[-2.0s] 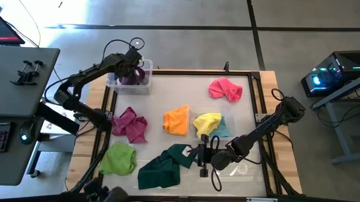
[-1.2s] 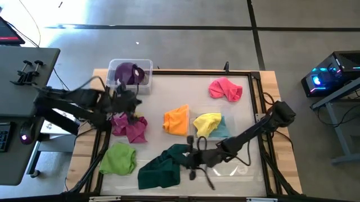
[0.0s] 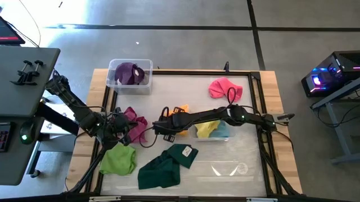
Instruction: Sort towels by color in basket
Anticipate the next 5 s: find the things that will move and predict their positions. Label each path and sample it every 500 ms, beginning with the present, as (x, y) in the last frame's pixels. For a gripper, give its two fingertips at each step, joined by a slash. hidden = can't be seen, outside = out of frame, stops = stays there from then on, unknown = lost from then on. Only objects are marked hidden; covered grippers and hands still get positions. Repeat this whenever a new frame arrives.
orange towel: (177, 121) (176, 121) (174, 120) (197, 108) (207, 115) (208, 121) stops
robot's left gripper: (138, 123)/(138, 124) (138, 123)/(138, 124) (137, 128)/(137, 128) (138, 132)/(138, 132) (139, 132)/(139, 133) (139, 131)/(139, 132) (139, 131)/(139, 132) (140, 130)/(140, 131) (148, 138)/(148, 139) (164, 159)/(162, 165) (170, 160)/(166, 168)
robot's right gripper: (172, 126)/(174, 120) (172, 127)/(172, 125) (171, 121)/(171, 121) (204, 105)/(204, 105) (216, 111)/(216, 110) (209, 119)/(210, 117) (203, 119)/(205, 113) (200, 119)/(203, 114) (195, 140)/(197, 133) (189, 147)/(191, 141) (187, 148)/(189, 141)

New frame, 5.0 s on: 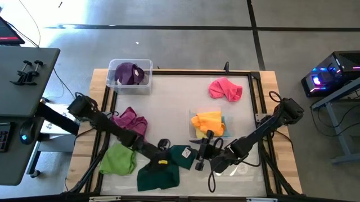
dark green cloth with tag: (165, 168) (164, 167) (157, 144) (133, 77) (137, 58) (137, 73) stops
robot's left gripper: (170, 160)/(166, 168) (168, 162)/(166, 165) (160, 136)/(160, 136) (127, 70)/(127, 70) (128, 48)/(128, 48) (134, 69)/(134, 69) (137, 70)/(139, 73) (139, 59)/(142, 62) (137, 69)/(137, 69) (138, 71)/(138, 71) (136, 80)/(136, 81)

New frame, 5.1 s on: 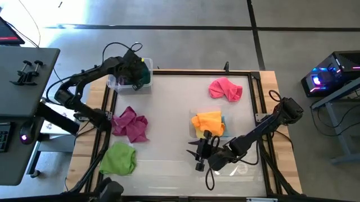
magenta towel: (130, 126) (130, 126) (130, 126) (130, 126) (130, 126) (131, 126) (132, 126) (136, 127) (147, 133) (160, 139) (152, 114)
robot's left gripper: (136, 80)/(137, 81) (131, 65)/(134, 68) (133, 75)/(134, 75) (133, 75)/(133, 76) (142, 109)/(142, 110) (144, 132)/(144, 133) (131, 125)/(134, 128) (133, 124)/(138, 129) (147, 134)/(147, 135) (159, 140)/(159, 140) (159, 127)/(159, 127)
robot's right gripper: (187, 149)/(188, 143) (187, 149)/(189, 143) (187, 149)/(189, 143) (187, 147)/(189, 141) (189, 149)/(190, 143) (199, 153)/(200, 146) (199, 151)/(201, 144) (199, 150)/(201, 143) (195, 146)/(198, 140) (183, 154)/(184, 147) (181, 158)/(181, 151)

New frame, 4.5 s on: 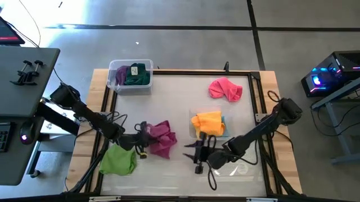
magenta towel: (160, 139) (152, 114) (143, 90) (133, 65) (131, 63) (134, 76) stops
robot's left gripper: (159, 140)/(159, 140) (159, 127)/(159, 127) (142, 79)/(142, 79) (122, 47)/(122, 47) (118, 38)/(118, 38) (130, 65)/(130, 65) (131, 69)/(133, 71) (124, 65)/(128, 68) (136, 76)/(137, 76) (135, 73)/(135, 73) (131, 73)/(132, 74)
robot's right gripper: (183, 154)/(184, 147) (181, 158)/(181, 151) (181, 158)/(182, 151) (179, 152)/(180, 145) (180, 152)/(181, 146) (180, 153)/(181, 146) (180, 153)/(181, 146) (180, 153)/(181, 146) (181, 153)/(181, 146) (181, 153)/(182, 146) (187, 133)/(189, 126)

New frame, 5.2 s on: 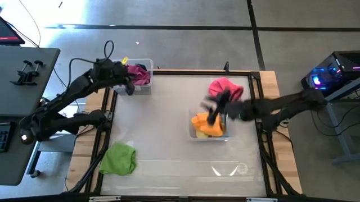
pink towel: (226, 89) (226, 89) (226, 90) (225, 90) (221, 83) (217, 97) (214, 119) (209, 121) stops
robot's left gripper: (136, 75)/(137, 76) (149, 82)/(150, 83) (153, 86)/(153, 87) (151, 81)/(151, 82) (157, 103)/(157, 105) (157, 112)/(157, 114) (156, 117)/(156, 118) (156, 116)/(156, 117) (156, 117)/(156, 118) (156, 119)/(156, 120) (157, 122)/(157, 124)
robot's right gripper: (200, 104)/(204, 99) (223, 80)/(228, 76) (226, 84)/(231, 80) (224, 90)/(228, 88) (228, 77)/(228, 77) (222, 85)/(222, 85) (220, 108)/(220, 108) (213, 119)/(214, 116) (215, 126)/(216, 120) (206, 122)/(207, 120) (204, 117)/(206, 115)

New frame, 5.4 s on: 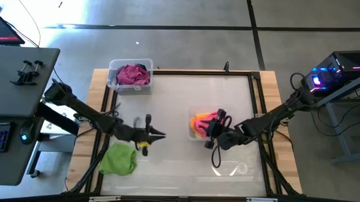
light green towel: (119, 159) (119, 159) (118, 161) (138, 144) (158, 138) (164, 137) (165, 138) (176, 133) (195, 123) (204, 123) (209, 123)
robot's left gripper: (166, 135)/(166, 136) (135, 149)/(135, 151) (119, 157)/(122, 162) (136, 143)/(137, 146) (156, 134)/(156, 134) (167, 135)/(167, 135) (172, 144)/(172, 144) (170, 141)/(170, 146) (157, 128)/(159, 134) stops
robot's right gripper: (199, 124)/(201, 121) (193, 129)/(194, 125) (192, 129)/(193, 125) (190, 130)/(191, 127) (186, 133)/(187, 130) (173, 139)/(173, 131) (171, 144)/(170, 136) (175, 134)/(175, 133) (216, 115)/(216, 115) (214, 123)/(215, 121) (214, 121)/(216, 116)

